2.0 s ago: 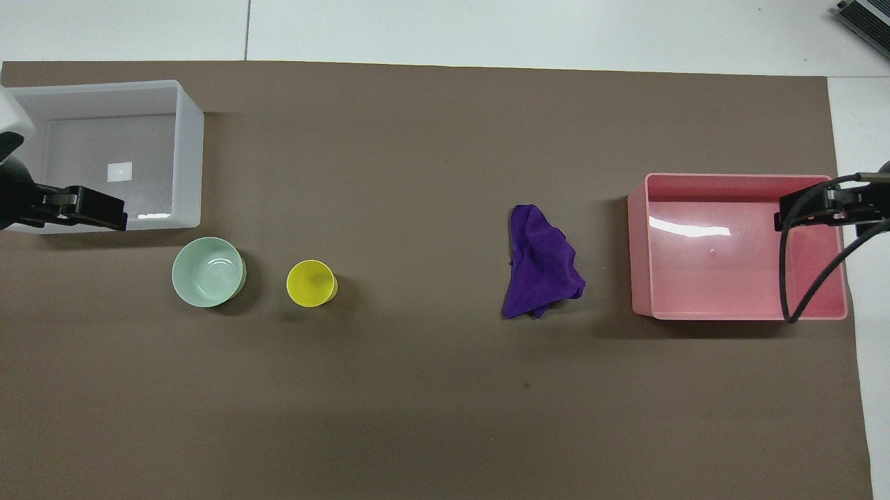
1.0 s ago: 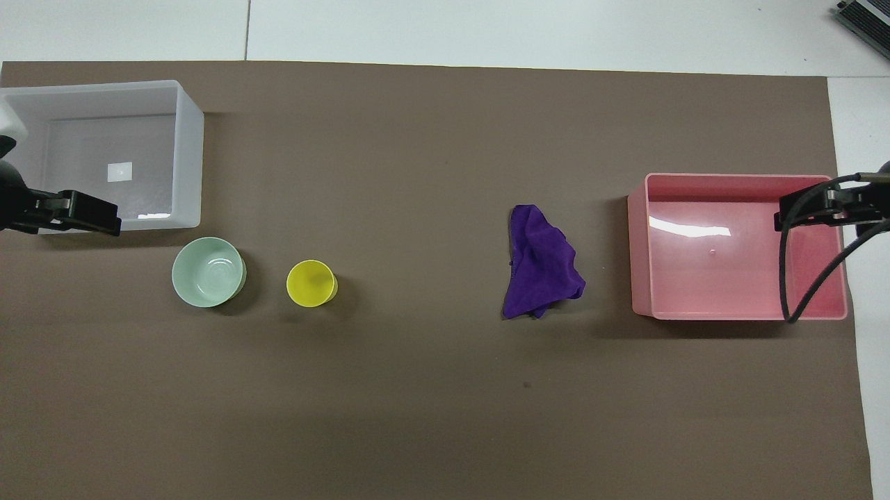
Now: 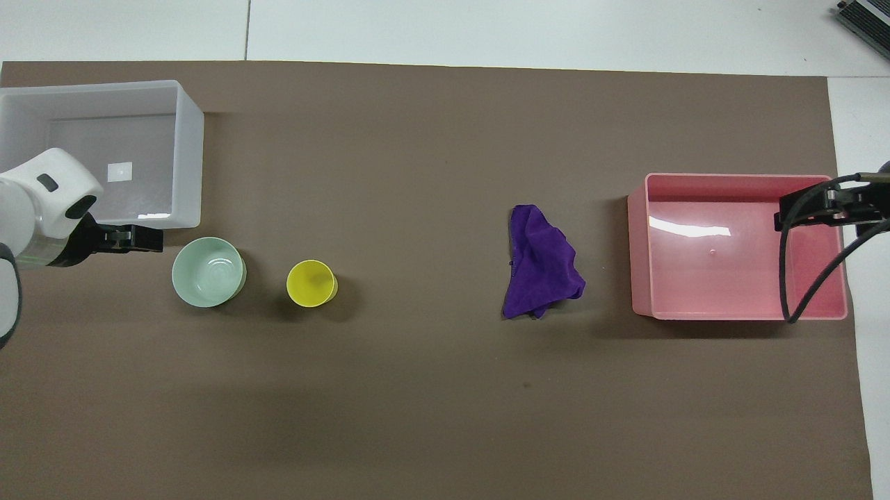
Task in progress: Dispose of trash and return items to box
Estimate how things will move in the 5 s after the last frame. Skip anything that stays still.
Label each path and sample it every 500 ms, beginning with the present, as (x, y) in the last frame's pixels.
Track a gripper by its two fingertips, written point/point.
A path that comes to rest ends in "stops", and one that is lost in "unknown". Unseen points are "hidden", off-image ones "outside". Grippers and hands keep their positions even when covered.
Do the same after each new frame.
pale green bowl: (209, 272) (209, 272) (209, 272) (212, 270) (207, 251) (159, 197) (112, 143) (105, 123) (120, 137) stops
robot's left gripper: (156, 243)/(94, 244) (189, 257)/(134, 260) (208, 267)/(156, 271) (205, 269)/(181, 270) (182, 257)/(181, 257) (134, 202)/(133, 202) (74, 144)/(73, 144) (77, 126)/(75, 126) (93, 145)/(92, 145) (108, 141)/(83, 146) (107, 117)/(54, 124)
robot's right gripper: (858, 228)/(780, 222) (858, 228)/(780, 222) (858, 228)/(780, 222) (858, 228)/(780, 222) (858, 228)/(780, 222) (858, 228)/(780, 222) (858, 228)/(780, 222) (858, 228)/(780, 222) (851, 231)/(774, 226) (745, 222)/(678, 224) (653, 238)/(595, 245)

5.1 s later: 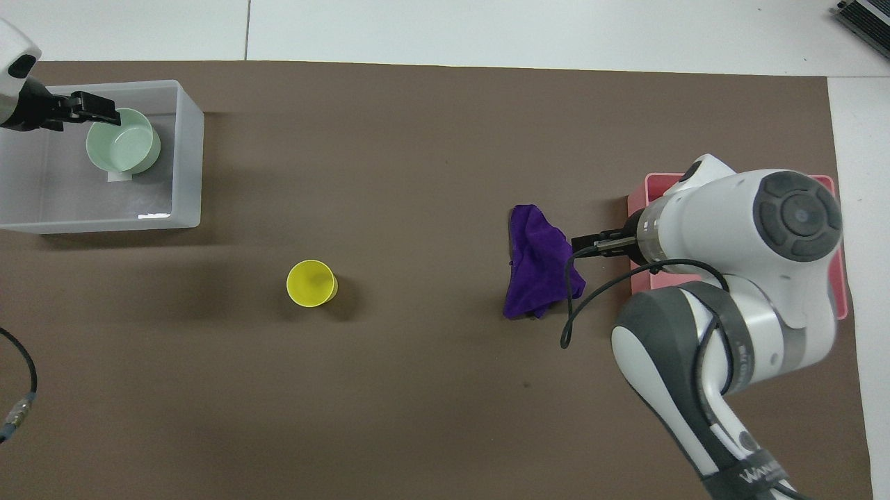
yellow cup: (311, 283) (311, 283) (311, 283) (311, 283) (311, 282) (311, 279) (251, 234) (161, 168) (107, 137) (102, 135) (113, 140)
purple cloth: (541, 264) (541, 264) (540, 264) (539, 263) (558, 255) (634, 239) (700, 233) (749, 232) (737, 243) (715, 251) (711, 253)
robot's left gripper: (112, 117)/(58, 122) (141, 149)/(80, 151) (242, 205)/(185, 206) (298, 256)/(246, 256) (298, 279)/(271, 278) (294, 279)/(293, 279) (249, 233)/(247, 233) (134, 164)/(132, 164) (64, 133)/(62, 133) (68, 135)/(66, 135) (88, 138)/(85, 138)
robot's right gripper: (642, 239)/(585, 246) (586, 245)/(536, 254) (566, 263)/(527, 271) (549, 270)/(545, 270) (562, 256)/(559, 256) (640, 238)/(636, 238) (776, 232)/(772, 232) (792, 238)/(789, 239) (746, 248)/(743, 248) (734, 253)/(717, 253) (745, 233)/(692, 229)

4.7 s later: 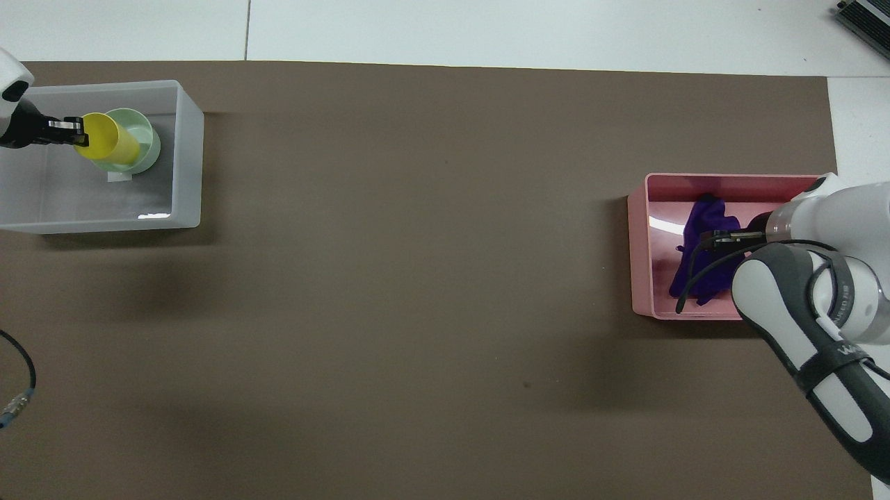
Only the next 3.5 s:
robot's left gripper: (80, 138)/(78, 138) (96, 138)/(81, 139) (103, 123)/(49, 125) (148, 159)/(86, 155) (140, 215)/(71, 209) (102, 200)/(24, 193) (112, 218)/(32, 207) (98, 230)/(19, 222)
robot's right gripper: (736, 246)/(705, 245) (731, 233)/(678, 226) (740, 232)/(678, 219) (808, 229)/(737, 212) (867, 250)/(790, 233) stops

